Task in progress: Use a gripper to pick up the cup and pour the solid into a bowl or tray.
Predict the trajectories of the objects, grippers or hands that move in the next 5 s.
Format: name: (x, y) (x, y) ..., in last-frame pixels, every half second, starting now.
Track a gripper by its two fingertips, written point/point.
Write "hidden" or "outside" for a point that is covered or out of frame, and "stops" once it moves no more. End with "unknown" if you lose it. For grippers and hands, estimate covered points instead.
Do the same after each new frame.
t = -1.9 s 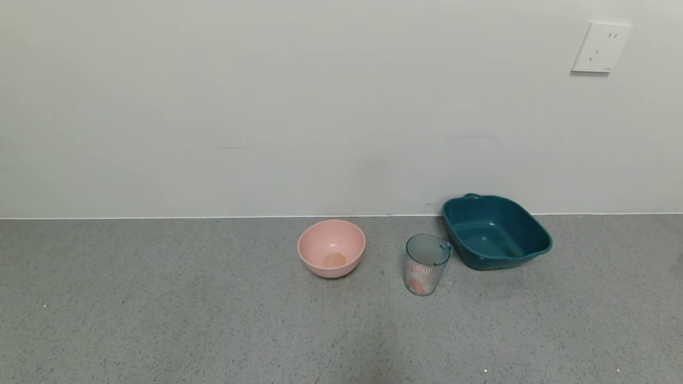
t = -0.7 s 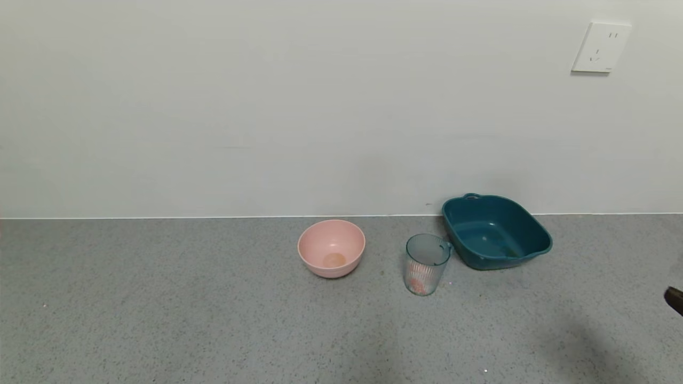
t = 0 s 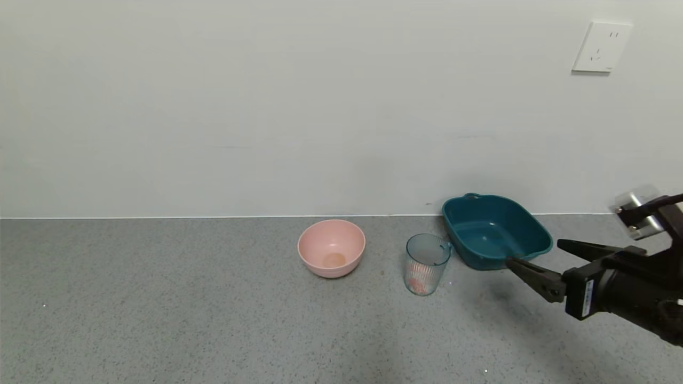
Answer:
translucent blue cup: (427, 263) (427, 263) (427, 263) (427, 263) (427, 263) (427, 263) (424, 260) (422, 258) (423, 257) (425, 252) (440, 220)
pink and white pellets: (422, 278) (422, 278) (422, 278) (422, 278) (422, 278) (421, 278) (418, 275) (417, 273) (417, 272) (419, 267) (435, 238)
robot's right gripper: (513, 259)/(562, 242) (465, 272)/(509, 254) (436, 284)/(477, 266) (423, 284)/(463, 266) (412, 278)/(450, 262) (406, 271)/(443, 257) (402, 266)/(439, 253) (401, 265)/(437, 252) (405, 264)/(434, 253) (406, 258)/(435, 247) (415, 229)/(446, 217)

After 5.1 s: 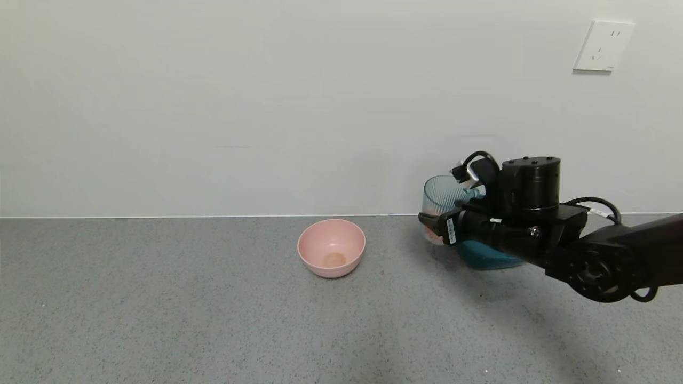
translucent blue cup: (445, 210) (492, 184) (524, 176) (533, 176) (535, 177) (534, 171) (530, 171) (530, 168) (532, 157) (536, 144) (537, 137)
pink and white pellets: (440, 228) (486, 200) (527, 187) (537, 186) hidden (542, 178) (534, 181) (523, 188) (507, 217) (489, 247) (489, 247)
robot's right gripper: (425, 215)/(457, 203) (471, 192)/(505, 175) (508, 189)/(542, 165) (518, 194)/(545, 164) (530, 199)/(545, 164) (536, 189)/(539, 153) (539, 188)/(531, 155) (538, 181)/(522, 154) (543, 168)/(520, 146) (547, 154)/(520, 135) (548, 150)/(521, 131)

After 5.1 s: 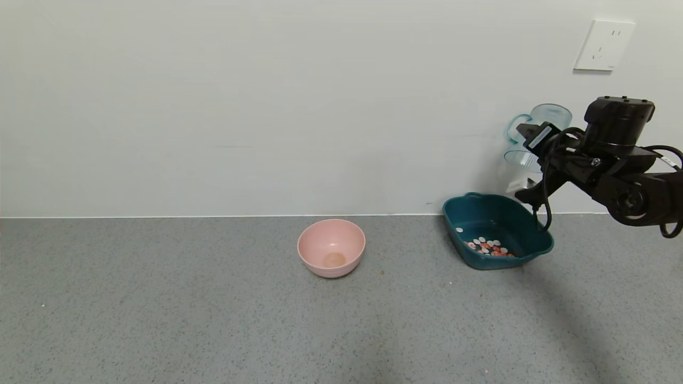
translucent blue cup: (538, 135) (516, 155) (494, 174) (470, 191) (440, 196) (422, 191) (417, 192) (414, 208) (411, 225) (413, 235) (415, 241)
robot's right gripper: (547, 149)/(521, 128) (527, 163)/(513, 132) (500, 190)/(500, 154) (465, 213)/(479, 177) (425, 219)/(450, 189) (402, 195)/(434, 173) (398, 201)/(432, 185) (395, 211)/(429, 198) (393, 230)/(425, 220) (393, 244)/(424, 234) (397, 247)/(428, 238)

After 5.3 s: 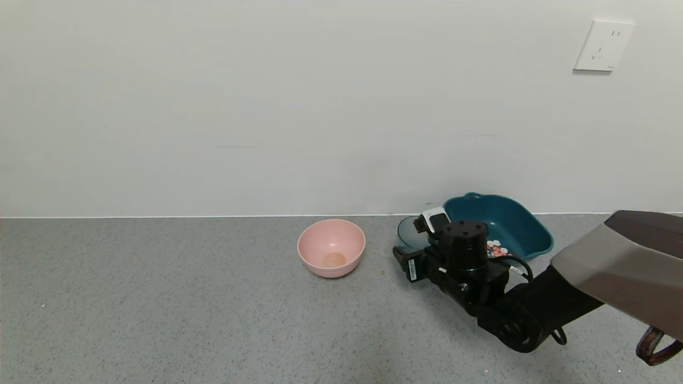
robot's right gripper: (398, 249)/(429, 239) (398, 252)/(429, 243) (398, 256)/(429, 246) (394, 253)/(429, 242) (392, 256)/(430, 244) (394, 256)/(433, 243) (400, 261)/(440, 247) (413, 266)/(454, 251) (424, 265)/(467, 248) (448, 274)/(495, 255) (485, 298)/(537, 276)

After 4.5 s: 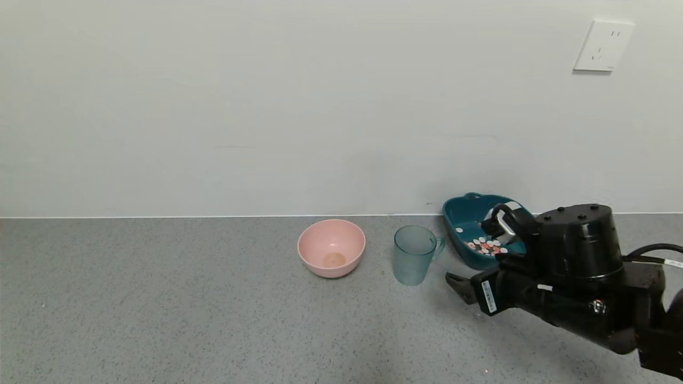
robot's right gripper: (450, 275)/(498, 255) (488, 299)/(540, 277) (518, 317)/(575, 296) (552, 343)/(612, 325) (613, 369)/(673, 352) outside outside outside outside outside outside

